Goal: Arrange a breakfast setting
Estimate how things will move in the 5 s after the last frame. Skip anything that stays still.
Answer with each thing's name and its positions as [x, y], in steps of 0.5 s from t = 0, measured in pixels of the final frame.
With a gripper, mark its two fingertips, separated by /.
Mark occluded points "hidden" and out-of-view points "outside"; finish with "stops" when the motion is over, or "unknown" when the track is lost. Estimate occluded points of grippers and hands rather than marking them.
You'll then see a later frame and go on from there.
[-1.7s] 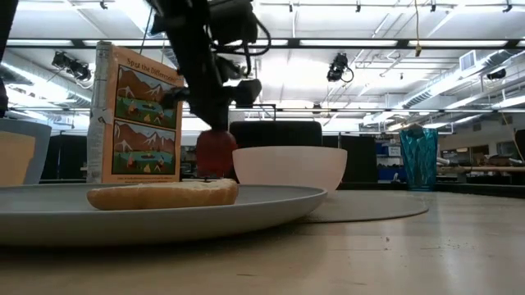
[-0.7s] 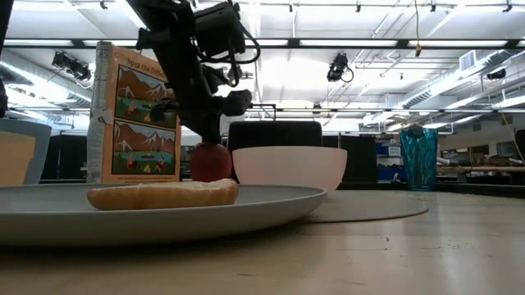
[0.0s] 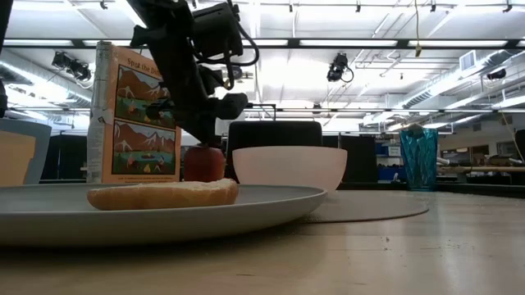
grey-blue cup: [20, 153] [20, 153] [20, 153] [20, 153] [20, 153] [20, 153] [20, 153] [20, 153] [21, 153] [69, 101] [144, 60]
robot's left gripper: [210, 141]/[212, 141] [207, 143]/[210, 143] [203, 140]/[210, 141] [210, 126]/[222, 126] [187, 78]/[196, 77] [108, 57]/[114, 54] [42, 66]/[50, 64] [21, 116]/[32, 118] [34, 138]/[40, 141] [63, 109]/[63, 109] [152, 31]/[152, 31]
robot's right gripper: outside outside outside outside outside outside outside outside outside outside outside/[297, 30]

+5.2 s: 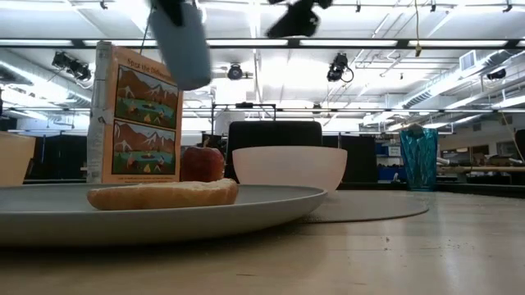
grey-blue cup: [181, 46] [220, 23] [234, 16] [244, 11] [269, 23] [325, 52] [368, 81] [359, 108] [350, 135] [341, 157] [337, 158]
robot's left gripper: [180, 25]/[180, 25] outside outside outside outside outside outside outside outside outside outside
robot's right gripper: [270, 1]/[268, 36] outside/[232, 30] outside/[222, 33] [222, 0]/[222, 30] outside/[238, 19] [308, 26]/[310, 48] [354, 83]/[357, 99] [349, 109]/[356, 118] [329, 139]/[337, 144] [319, 159]/[329, 162] [318, 158]/[329, 161]

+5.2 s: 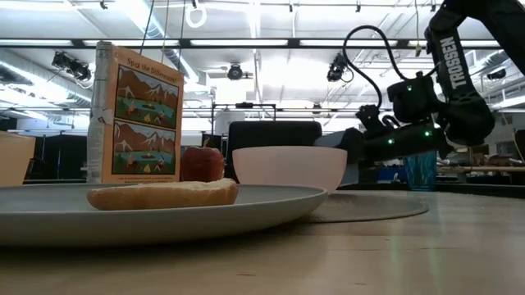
robot's left gripper: outside outside outside outside outside outside outside outside outside outside [139, 17]/[155, 16]
robot's right gripper: [319, 159]/[330, 162] [317, 167]/[327, 168] [317, 168]/[329, 169] [323, 163]/[335, 167] [328, 167]/[340, 171] [340, 175]/[352, 176] [364, 181]/[376, 185] [402, 160]/[416, 167] [384, 44]/[401, 70] outside/[328, 13] outside

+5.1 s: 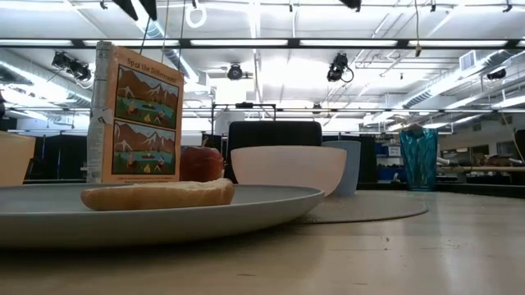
orange cereal box: [135, 118] [135, 118] [137, 118] [142, 103] [162, 34] [190, 3] [214, 0] [224, 0] [228, 0] stops
robot's left gripper: [137, 23]/[154, 23] [147, 62]/[162, 62] [157, 86]/[166, 86] [160, 78]/[160, 78] outside outside outside outside outside outside outside
robot's right gripper: outside outside/[284, 11] outside/[285, 16] outside/[280, 6] outside/[279, 4] [264, 0]/[266, 34] outside outside outside outside outside

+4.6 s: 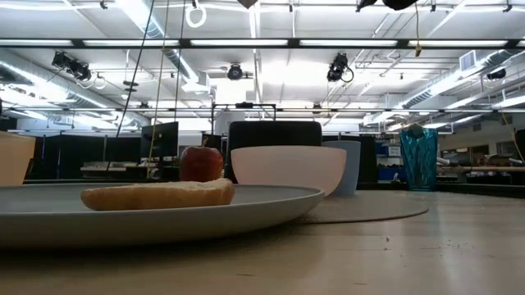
orange cereal box: [231, 0] [232, 0] [254, 0] [301, 0] [348, 0] [379, 6] [384, 26] [377, 47] [361, 56] [348, 61] [340, 62]
robot's right gripper: outside outside outside outside outside outside [431, 0]/[418, 22] [415, 2]/[401, 19] [402, 2]/[386, 16] [386, 0]/[370, 13] [375, 5]/[360, 17]

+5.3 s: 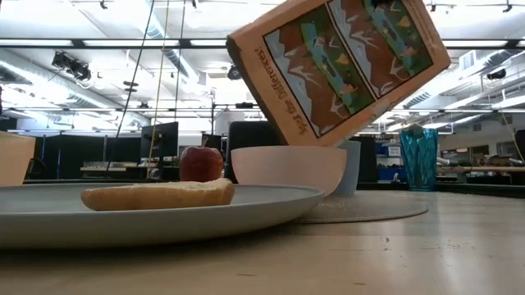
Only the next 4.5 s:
orange cereal box: [338, 61] [345, 55] [357, 60] [339, 59] [326, 57] [332, 63] [351, 57] [378, 45] [412, 26] [446, 7]
robot's right gripper: [371, 6]/[358, 17] outside/[361, 8] outside/[376, 10] outside/[361, 11] outside/[348, 14] [370, 5]/[359, 17] outside/[371, 7] outside/[403, 7] outside/[436, 10] outside

